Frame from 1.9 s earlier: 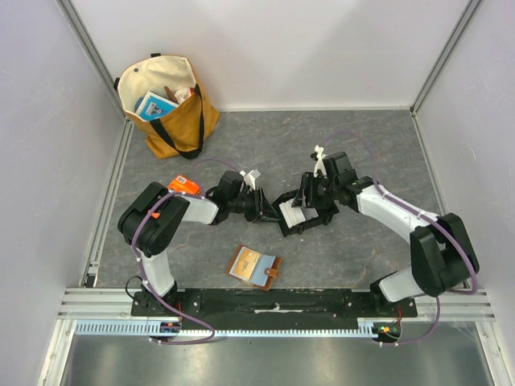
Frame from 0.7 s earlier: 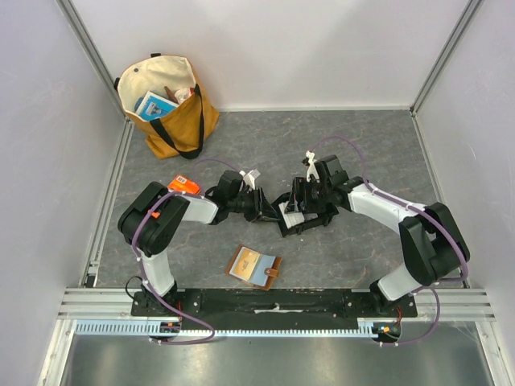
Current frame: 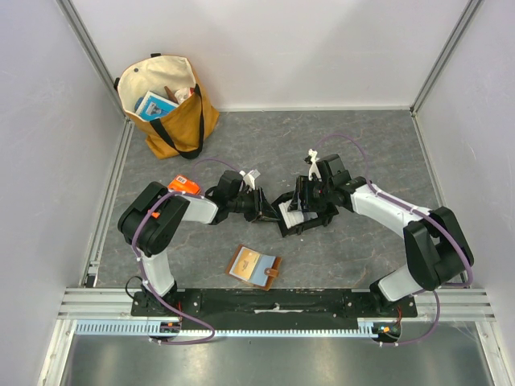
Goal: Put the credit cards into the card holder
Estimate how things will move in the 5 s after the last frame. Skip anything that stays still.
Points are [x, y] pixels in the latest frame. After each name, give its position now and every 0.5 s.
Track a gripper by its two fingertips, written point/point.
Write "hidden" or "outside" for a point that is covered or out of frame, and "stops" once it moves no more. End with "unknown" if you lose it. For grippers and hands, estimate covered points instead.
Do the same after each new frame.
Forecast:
robot's right gripper: [289, 210]/[299, 210] [293, 209]/[299, 209] [295, 208]/[299, 209] [297, 207]/[298, 208] [299, 207]/[300, 207] [301, 207]/[301, 207] [300, 208]/[300, 208] [303, 207]/[303, 207] [303, 210]/[303, 210] [311, 216]/[311, 216] [308, 219]/[308, 219]

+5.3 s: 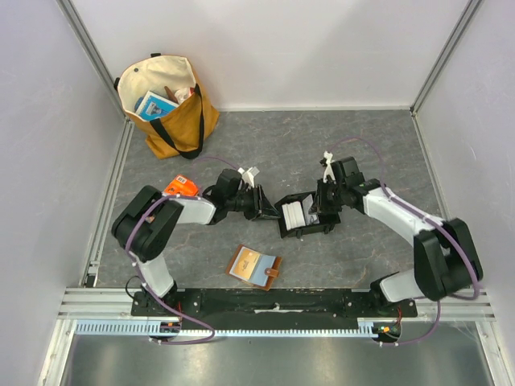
brown leather card holder: [253, 267] [253, 267] [253, 267] [253, 267] [254, 268] [257, 269] [261, 269] stops
silver credit card: [310, 209] [306, 205] [284, 238] [266, 263] [271, 264] [275, 262] [275, 258] stops
robot's left gripper: [277, 217]/[280, 216] [250, 214]/[260, 213] [222, 248]/[236, 244] [221, 255]/[235, 251] [226, 257]/[239, 254] [233, 262]/[244, 260] [243, 259]/[245, 259] [244, 263]/[247, 262] [246, 260]/[248, 260] stops
robot's right gripper: [310, 211]/[310, 211] [310, 202]/[310, 202] [285, 244]/[285, 244] [269, 272]/[269, 272] [270, 264]/[270, 264] [279, 266]/[279, 266] [278, 260]/[278, 260] stops

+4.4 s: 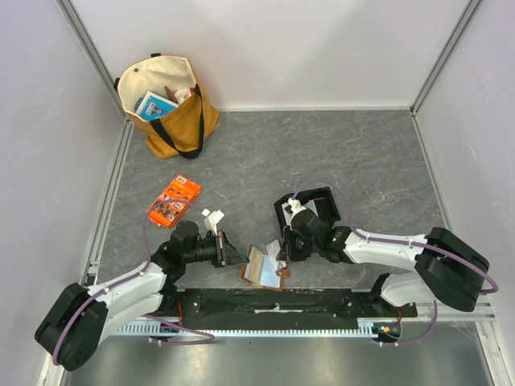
brown leather card holder: [264, 268] [263, 268] [263, 268] [263, 268] [266, 268] [272, 269] [271, 263] [270, 260] stops
silver credit card: [276, 256] [276, 256] [276, 256] [276, 256] [276, 256] [286, 249] [272, 239] [267, 239] [267, 239] [273, 240] [279, 240]
robot's left gripper: [248, 260]/[248, 260] [247, 260]/[250, 259] [247, 259]/[249, 259] [250, 258]/[250, 258] [254, 260]/[254, 260] [259, 260]/[259, 260] [257, 257]/[257, 257] [254, 251]/[254, 251] [254, 251]/[254, 251] [253, 252]/[253, 252] [250, 253]/[250, 253]
robot's right gripper: [278, 258]/[278, 258] [278, 257]/[278, 257] [278, 257]/[278, 257] [279, 257]/[279, 257] [279, 257]/[279, 257] [286, 253]/[286, 253] [275, 241]/[275, 241] [265, 242]/[265, 242] [263, 245]/[263, 245] [262, 247]/[262, 247] [278, 245]/[278, 245]

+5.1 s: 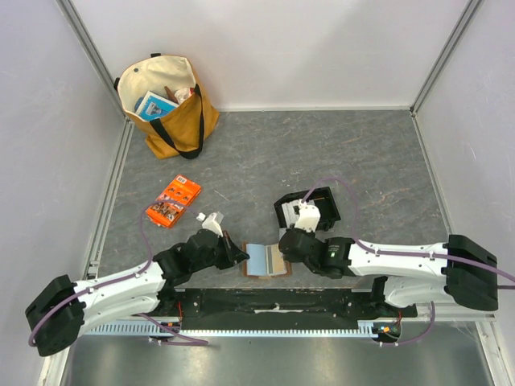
silver credit card: [283, 240] [266, 249] [271, 259] [269, 260] [264, 257] [262, 258] [262, 257] [264, 258] [261, 257] [264, 257] [257, 257]
robot's left gripper: [248, 255]/[248, 255] [244, 260]/[244, 260] [242, 259]/[242, 259] [238, 260]/[241, 259] [236, 259]/[239, 258] stops
robot's right gripper: [284, 246]/[284, 246] [266, 251]/[266, 251] [273, 261]/[273, 261] [267, 262]/[267, 262] [263, 260]/[263, 260] [263, 260]/[263, 260] [263, 259]/[263, 259] [264, 262]/[264, 262] [259, 260]/[259, 260] stops

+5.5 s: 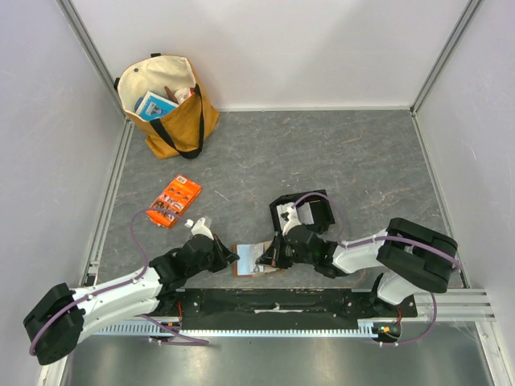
robot's right gripper: [257, 263]/[257, 263] [263, 263]/[269, 264] [259, 259]/[268, 259] [248, 260]/[256, 258] [245, 261]/[253, 259] [248, 254]/[258, 251] [277, 207]/[296, 207] [280, 205]/[300, 207] [275, 209]/[293, 211] [276, 206]/[292, 209] [279, 206]/[292, 208]

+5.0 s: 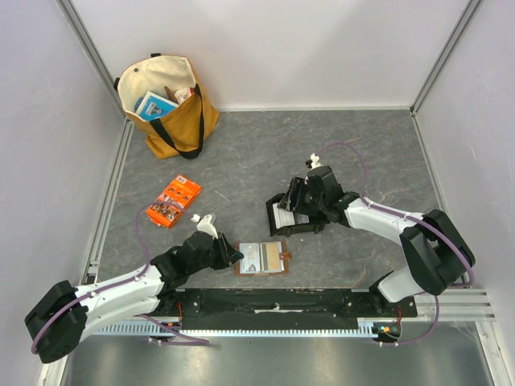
silver credit card: [291, 214] [292, 214] [298, 212] [300, 212] [300, 207] [300, 201] [286, 224] [265, 248] [253, 248] stops
robot's right gripper: [279, 206]/[292, 208] [284, 204]/[292, 206] [295, 203]/[296, 203] [299, 209]/[299, 209] [299, 216]/[299, 216] [302, 198]/[302, 198] [284, 232]/[284, 232] [265, 250]/[265, 250] [253, 245]/[253, 245] [253, 246]/[253, 246] [254, 242]/[254, 242]

